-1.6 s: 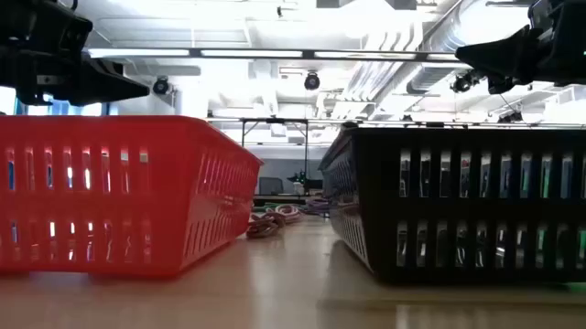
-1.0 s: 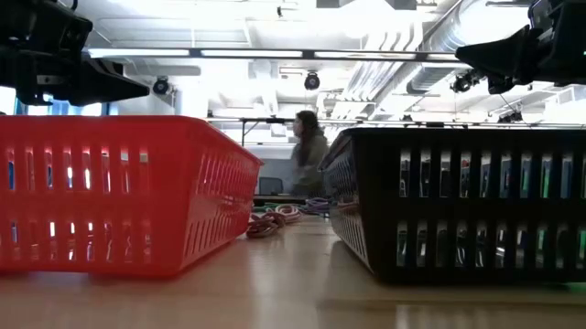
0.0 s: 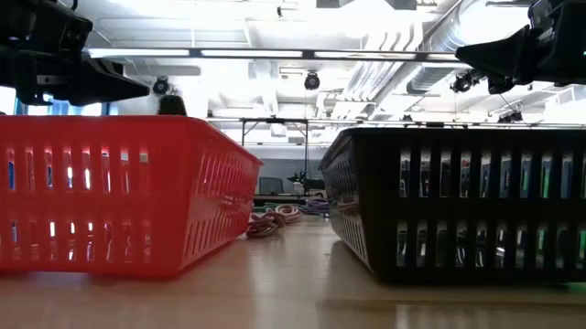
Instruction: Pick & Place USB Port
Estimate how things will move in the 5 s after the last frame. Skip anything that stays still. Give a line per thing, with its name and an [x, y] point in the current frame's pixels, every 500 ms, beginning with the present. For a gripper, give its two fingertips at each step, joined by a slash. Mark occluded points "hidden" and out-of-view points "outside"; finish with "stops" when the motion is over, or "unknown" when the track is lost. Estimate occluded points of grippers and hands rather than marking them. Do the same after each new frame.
robot's left gripper: [148, 92]/[148, 92] [146, 90]/[146, 90] [146, 90]/[146, 90] [150, 95]/[150, 95] [156, 108]/[154, 104] [160, 113]/[156, 100] [160, 113]/[157, 101] [160, 114]/[157, 103] [160, 114]/[157, 102] [158, 119]/[157, 111] [166, 79]/[161, 66]
robot's right gripper: [456, 52]/[456, 52] [456, 52]/[456, 52] [455, 57]/[455, 57] [445, 33]/[446, 36] [442, 42]/[443, 42] [433, 115]/[430, 114] [433, 165]/[428, 164] [431, 187]/[426, 187] [449, 216]/[441, 214] [441, 217]/[441, 217] [414, 170]/[414, 170]

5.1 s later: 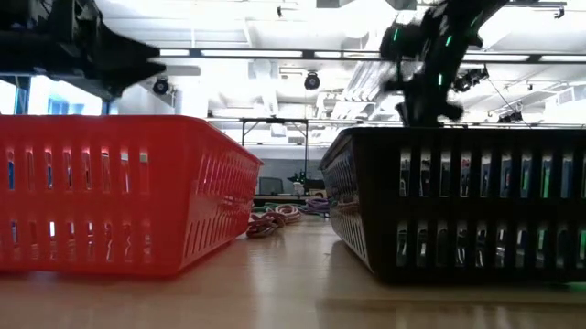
gray bundled cable: hidden hidden [315, 27] [318, 23] [315, 22] [312, 22] [310, 23] [295, 33] [275, 44] [165, 11] [56, 2]
robot's left gripper: [167, 65]/[161, 51] [175, 21]/[159, 1] [265, 7]/outside [316, 7]/outside [317, 9]/outside [318, 5]/outside [341, 8]/outside [339, 14]/[339, 14] [326, 43]/[326, 43] outside outside
robot's right gripper: [398, 147]/[398, 147] [332, 19]/[332, 19] outside outside outside outside outside outside outside outside outside

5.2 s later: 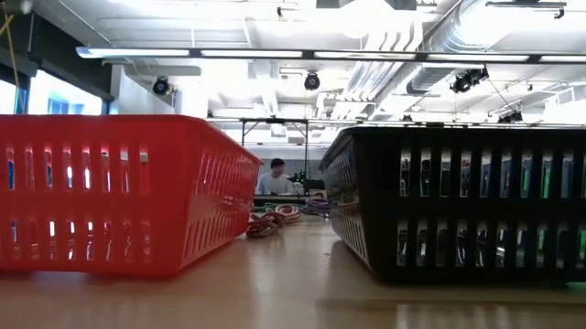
gray bundled cable: [18, 2] hidden [20, 58] [21, 74] [18, 90] [10, 96] [7, 103] hidden hidden hidden hidden
robot's left gripper: outside outside [1, 78]/[1, 78] outside outside outside outside outside [29, 102]/[37, 88] [174, 47]/[181, 45] [186, 98]/[179, 104]

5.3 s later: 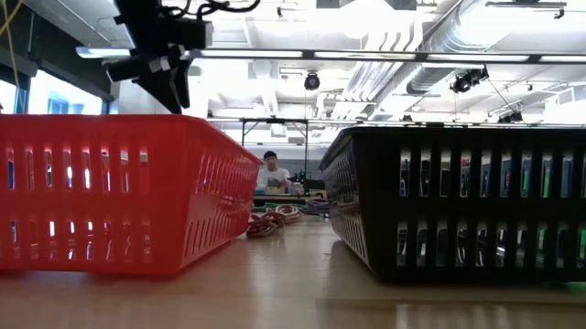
green bundled cable: hidden hidden hidden hidden hidden hidden hidden hidden [250, 97] [296, 26] [314, 20]
robot's left gripper: [189, 107]/[182, 114] [185, 117]/[170, 118] [185, 154]/[168, 152] [185, 192]/[167, 192] [191, 201]/[176, 201] [182, 219]/[168, 218] [178, 215]/[176, 214] [174, 197]/[172, 196] [234, 103]/[232, 101] [311, 10]/[310, 9] [331, 8]/[330, 7]
robot's right gripper: outside [352, 3]/[350, 3] [352, 2]/[350, 3] [354, 6]/[352, 6] [355, 10]/[353, 10] [357, 12]/[354, 12] [356, 11]/[354, 12] [355, 9]/[353, 10] [353, 5]/[352, 7] outside outside

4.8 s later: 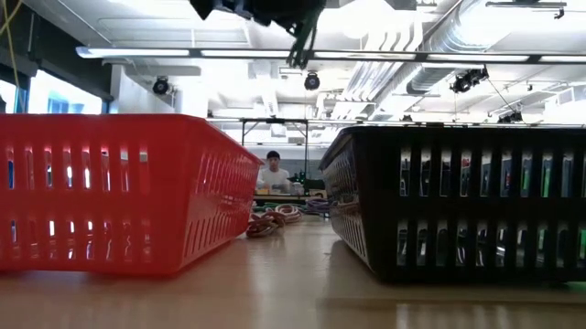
green bundled cable: [309, 20] [321, 20] [328, 21] [330, 23] [332, 23] [335, 23] [343, 23] [347, 24] hidden hidden hidden
robot's left gripper: [321, 6]/[320, 5] [337, 5]/[336, 4] [339, 3]/[338, 2] [341, 7]/[340, 6] [342, 1]/outside [344, 14]/[343, 13] [348, 19]/[347, 17] [351, 30]/[348, 13] [347, 39]/[345, 23] [342, 46]/[337, 29] [340, 48]/[335, 29]

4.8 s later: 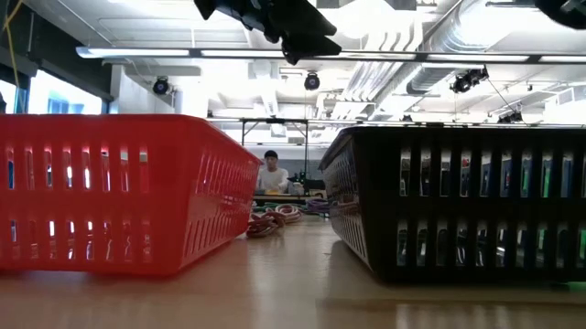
green bundled cable: hidden [582, 57] [575, 133] hidden hidden hidden hidden hidden hidden hidden hidden
pink bundled cable: hidden hidden hidden hidden hidden hidden hidden hidden hidden [431, 83] [404, 32]
robot's left gripper: [339, 50]/[335, 31] [340, 48]/[335, 28] [340, 48]/[335, 28] [340, 31]/[334, 8] [321, 20]/[318, 4] [294, 49]/[295, 43] [293, 51]/[293, 44] [290, 53]/[290, 46] [292, 51]/[292, 45] [342, 29]/[339, 18] outside
robot's right gripper: outside outside outside outside/[558, 112] [474, 128]/[457, 128] [445, 151]/[430, 151] [450, 203]/[434, 201] [433, 220]/[431, 220] [452, 181]/[451, 181] [433, 16]/[433, 17] outside

